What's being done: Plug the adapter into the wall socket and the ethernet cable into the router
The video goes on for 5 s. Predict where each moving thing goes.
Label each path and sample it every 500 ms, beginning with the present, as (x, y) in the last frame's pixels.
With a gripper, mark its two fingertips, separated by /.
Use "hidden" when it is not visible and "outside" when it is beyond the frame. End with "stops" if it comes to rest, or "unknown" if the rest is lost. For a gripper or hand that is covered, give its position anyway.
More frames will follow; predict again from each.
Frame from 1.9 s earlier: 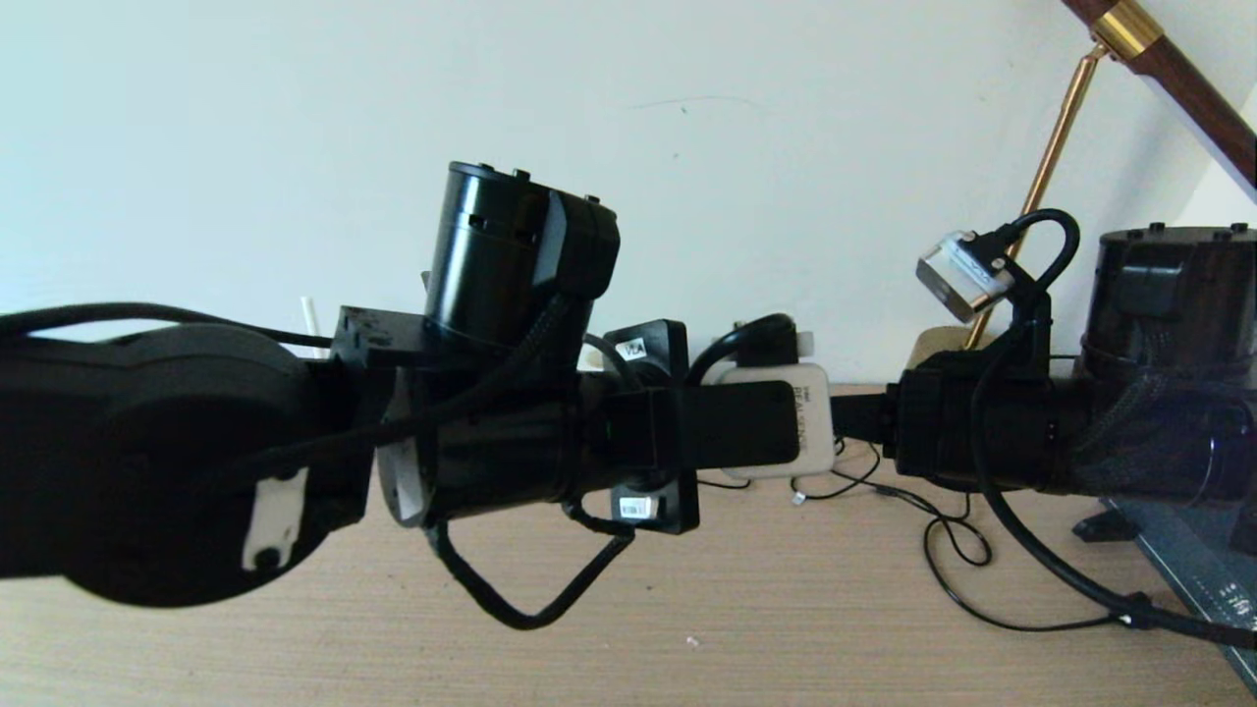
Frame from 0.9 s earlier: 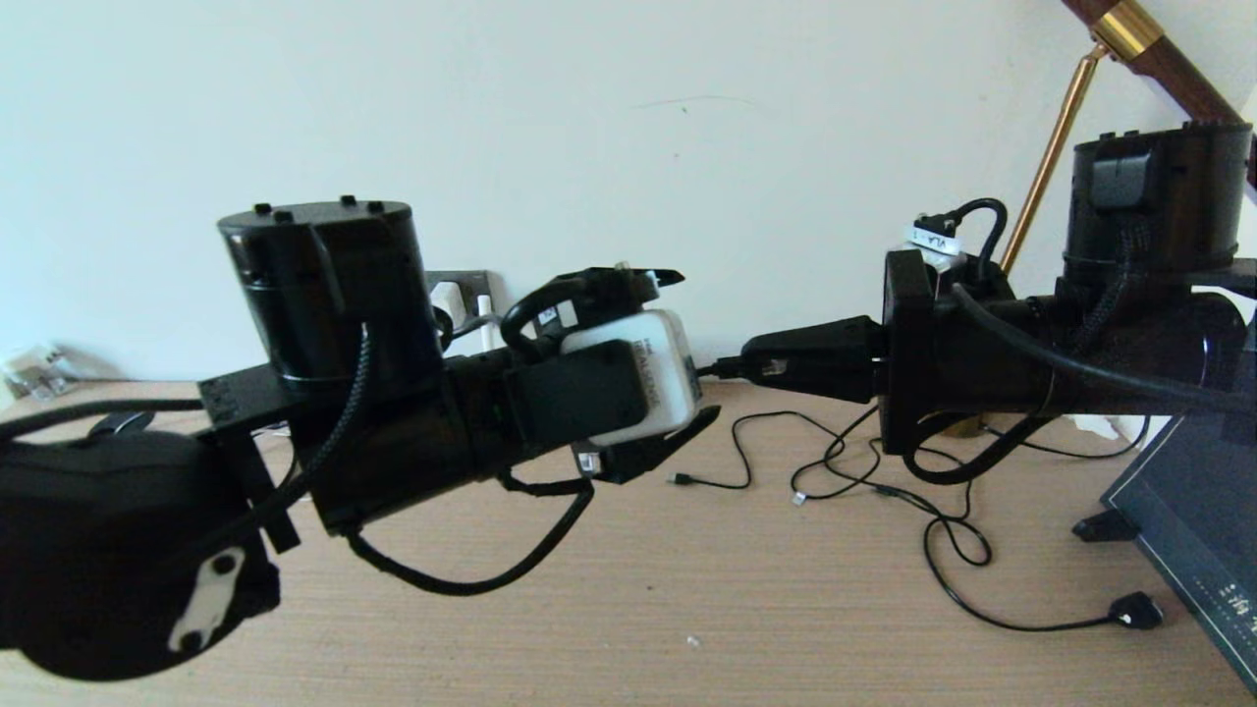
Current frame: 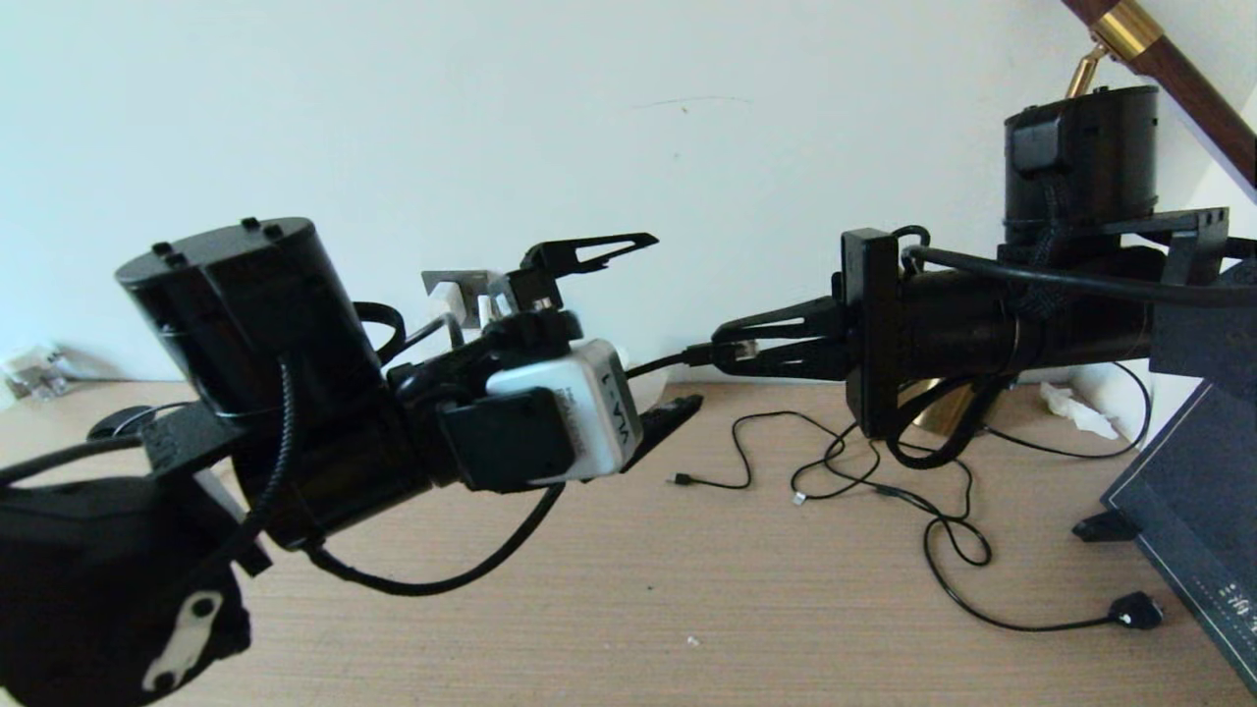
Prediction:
robot's left gripper: (645, 236)/(688, 391) (641, 228)/(688, 388) (642, 227)/(689, 390) (659, 288)/(680, 365) (684, 334)/(686, 340) (680, 301)/(698, 371) (689, 267)/(721, 397) (677, 275)/(714, 427) (677, 283)/(709, 415) (696, 351)/(697, 358) (697, 352)/(699, 359)

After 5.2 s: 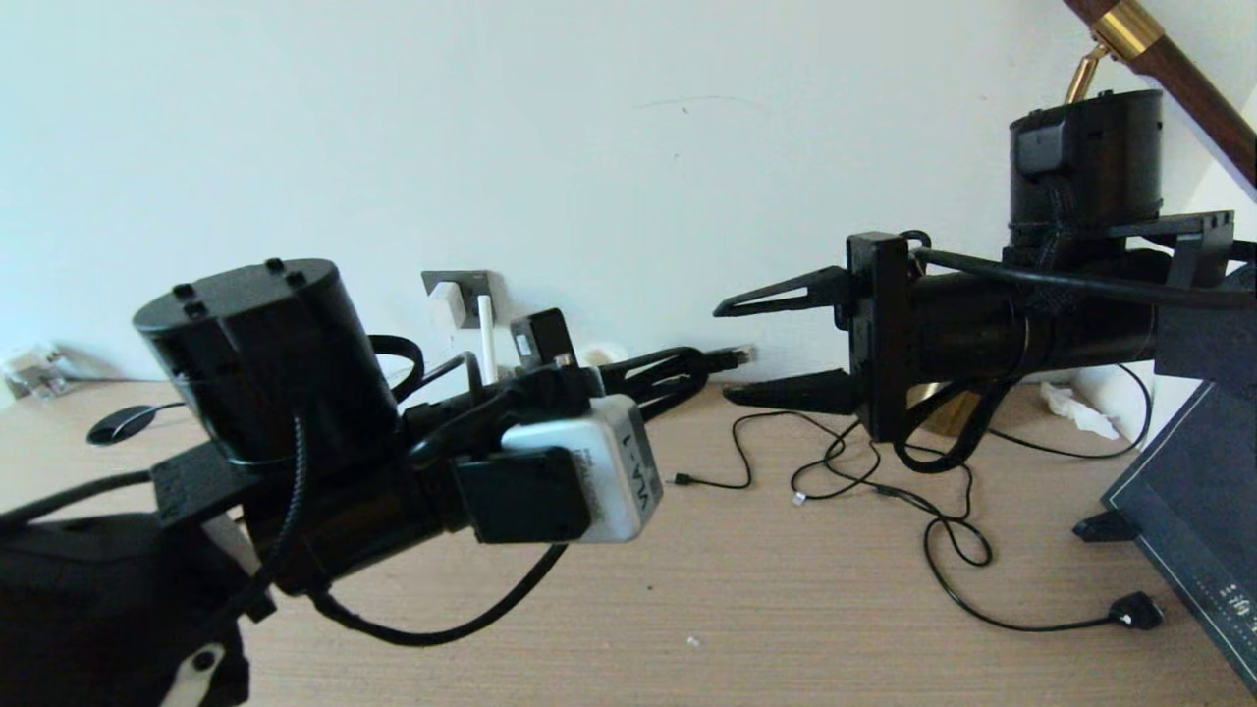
black ethernet cable: (683, 367) (588, 382) (442, 478) (315, 588) (318, 585) (314, 585) (314, 574) (314, 563) (315, 554) stops
robot's left gripper: (692, 358)/(694, 365) (580, 380)/(584, 385) (491, 376)/(495, 378) (395, 451)/(399, 451) (401, 458)/(405, 457) (395, 463)/(398, 462) (384, 459)/(388, 458) (398, 454)/(401, 453) stops
robot's right gripper: (695, 318)/(707, 394) (758, 322)/(792, 404) (961, 398)/(1045, 405) outside outside outside outside outside stops

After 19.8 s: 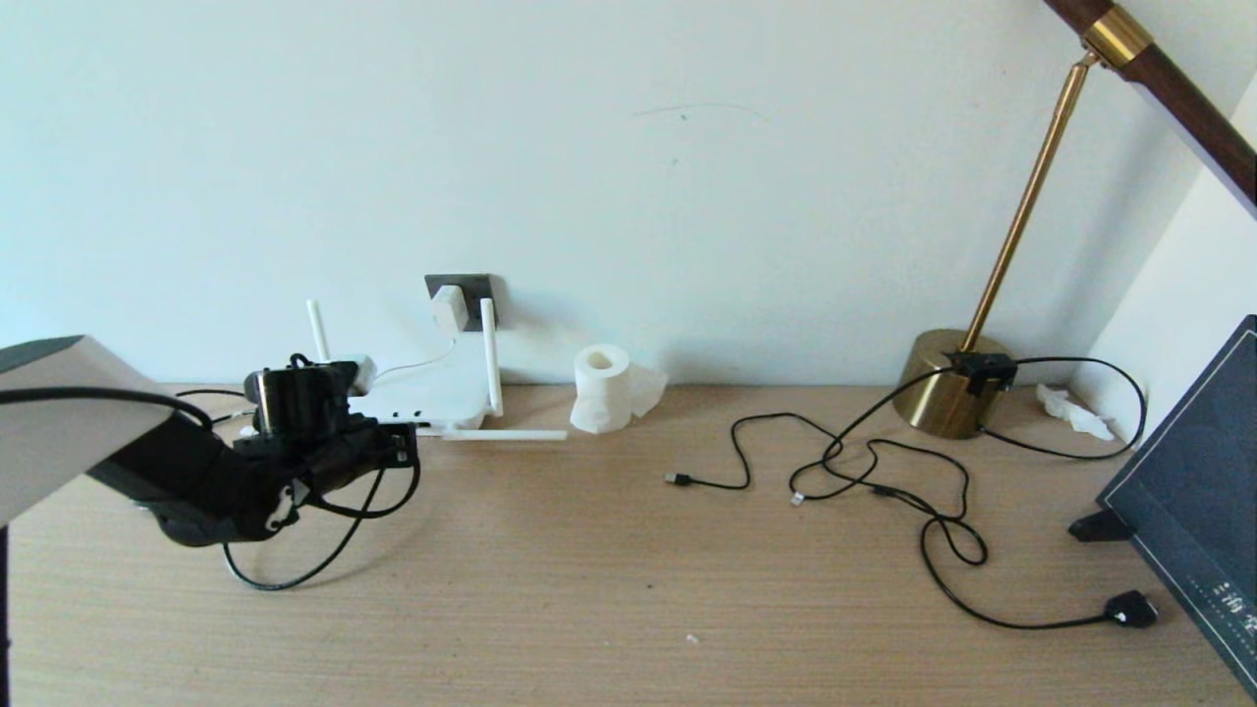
black ethernet cable: (308, 530) (306, 532) (304, 536) (302, 539) (293, 548) (284, 551) (275, 551) (278, 548) (280, 544) stops
robot's left gripper: (399, 426)/(402, 426) (394, 432)/(398, 432) (394, 439)/(397, 439) (395, 443)/(398, 443) (389, 446)/(392, 446) (377, 451)/(380, 451) (365, 447)/(369, 447) (370, 451)/(373, 451) (373, 444)/(376, 444) stops

